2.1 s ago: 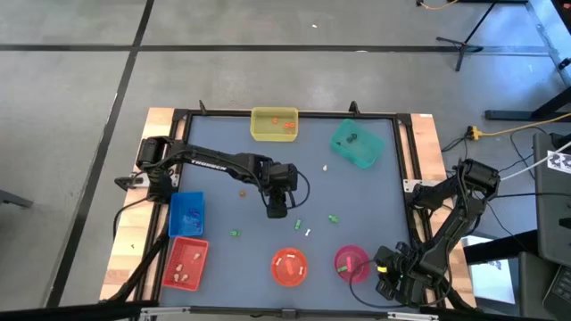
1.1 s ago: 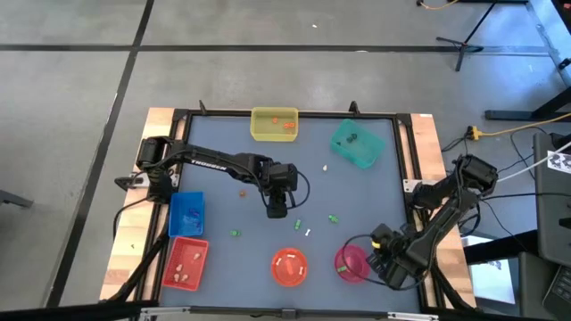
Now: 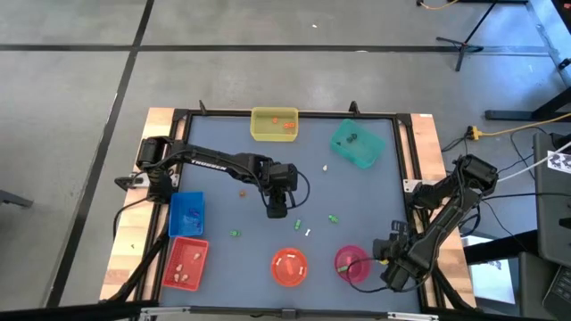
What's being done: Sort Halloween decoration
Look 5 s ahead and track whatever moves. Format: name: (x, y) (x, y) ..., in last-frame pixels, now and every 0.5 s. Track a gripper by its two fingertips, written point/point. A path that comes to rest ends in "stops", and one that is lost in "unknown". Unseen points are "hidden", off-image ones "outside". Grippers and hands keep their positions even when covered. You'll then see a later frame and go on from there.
robot's left gripper: (285, 195)/(286, 200) (285, 195)/(286, 200) (285, 195)/(286, 200) (285, 195)/(286, 200) (285, 195)/(286, 200) (285, 195)/(286, 200) (285, 195)/(286, 200) (285, 195)/(286, 200) (285, 195)/(286, 200) (285, 195)/(286, 200) (309, 203)/(308, 209)
robot's right gripper: (392, 254)/(393, 244) (398, 257)/(397, 248) (391, 258)/(390, 248) (389, 257)/(388, 247) (389, 258)/(388, 248) (388, 258)/(387, 249) (389, 258)/(387, 249) (390, 259)/(388, 250) (389, 257)/(388, 251) (389, 257)/(388, 252) (380, 254)/(380, 249)

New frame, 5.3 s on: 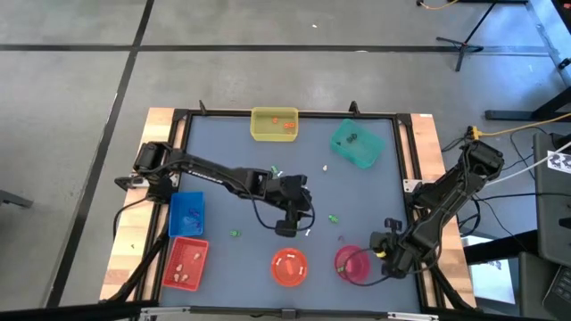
robot's left gripper: (314, 210)/(312, 216) (311, 209)/(310, 216) (278, 200)/(276, 207) (262, 199)/(261, 206) (262, 200)/(261, 206) (262, 200)/(261, 206) (262, 200)/(261, 206) (262, 200)/(261, 206) (262, 200)/(261, 206) (261, 199)/(260, 206) (252, 202)/(250, 209)
robot's right gripper: (379, 253)/(379, 248) (374, 243)/(377, 233) (358, 229)/(363, 220) (335, 238)/(340, 230) (339, 240)/(345, 232) (338, 243)/(343, 235) (337, 241)/(342, 232) (339, 238)/(341, 234) (333, 241)/(335, 237) (314, 234)/(316, 229) (283, 211)/(285, 205)

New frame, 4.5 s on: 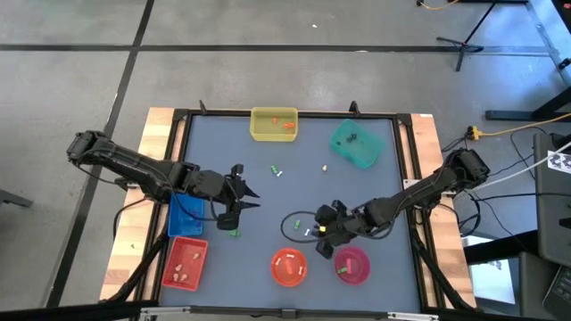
small purple decoration: hidden hidden hidden (272, 191) (271, 190) (271, 190) (272, 183) (274, 173) (275, 169) (277, 165) (277, 164)
robot's left gripper: (261, 199)/(260, 206) (252, 202)/(250, 209) (262, 195)/(261, 203) (271, 190)/(269, 205) (275, 188)/(274, 204) (276, 186)/(275, 202) (273, 177)/(274, 193) (267, 169)/(271, 183) (274, 166)/(278, 179) (279, 162)/(284, 174) (279, 162)/(284, 173)
robot's right gripper: (312, 233)/(314, 228) (282, 209)/(283, 204) (273, 195)/(273, 190) (272, 194)/(273, 189) (272, 194)/(273, 189) (271, 193)/(272, 188) (271, 189)/(272, 184) (275, 170)/(278, 165) stops

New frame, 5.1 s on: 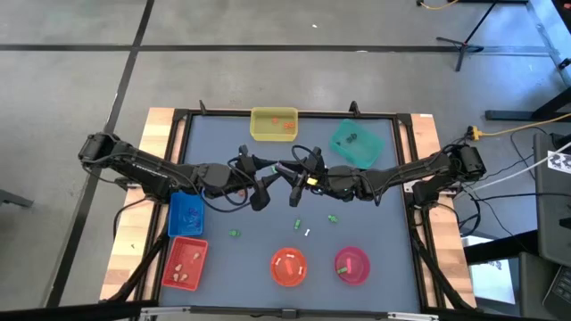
small purple decoration: (277, 164) (277, 164) (279, 163) (280, 163) (280, 163) (280, 163) (280, 164) (280, 164) (276, 161) (229, 193) hidden
robot's left gripper: (279, 162)/(284, 172) (280, 163)/(283, 171) (281, 164)/(283, 169) (281, 165)/(282, 167) (282, 166)/(282, 166) (282, 166)/(282, 166) (282, 167)/(282, 167) (282, 166)/(282, 166) (277, 163)/(277, 163) (231, 195)/(231, 196) (186, 211)/(186, 211)
robot's right gripper: (277, 167)/(279, 162) (277, 167)/(279, 162) (277, 165)/(281, 160) (278, 165)/(281, 160) (278, 165)/(281, 160) (277, 165)/(281, 160) (275, 169)/(280, 161) (275, 169)/(283, 157) (295, 151)/(303, 137) (307, 157)/(315, 143) (304, 161)/(312, 147)

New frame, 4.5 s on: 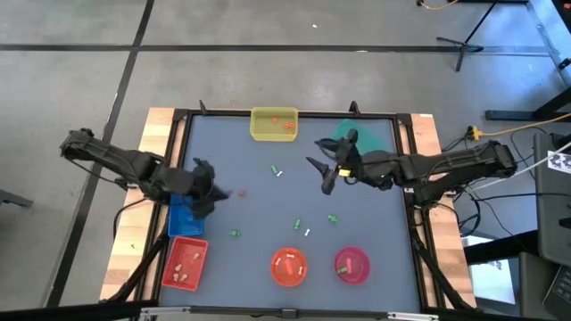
small purple decoration: (229, 193) hidden hidden hidden (188, 219) stops
robot's left gripper: (231, 195)/(231, 196) (186, 211)/(186, 211) (184, 210)/(184, 211) (197, 208)/(201, 213) (246, 177)/(247, 184) (256, 176)/(258, 182) (245, 188)/(245, 195) (244, 192)/(244, 199) stops
robot's right gripper: (307, 157)/(315, 143) (304, 161)/(312, 147) (302, 166)/(309, 151) (301, 167)/(308, 152) stops

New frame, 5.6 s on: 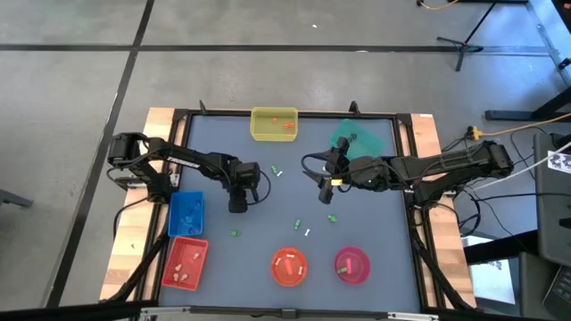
robot's left gripper: (244, 193)/(244, 196) (276, 163)/(277, 167) (278, 114)/(280, 118) (266, 112)/(269, 117) (270, 110)/(275, 118) (282, 146)/(284, 154) (283, 195)/(283, 204) (259, 219)/(258, 229) (238, 229)/(237, 240) (230, 231)/(229, 241) (234, 232)/(233, 242)
robot's right gripper: (303, 171)/(309, 156) (303, 171)/(309, 156) (303, 172)/(309, 157) (297, 179)/(303, 164) stops

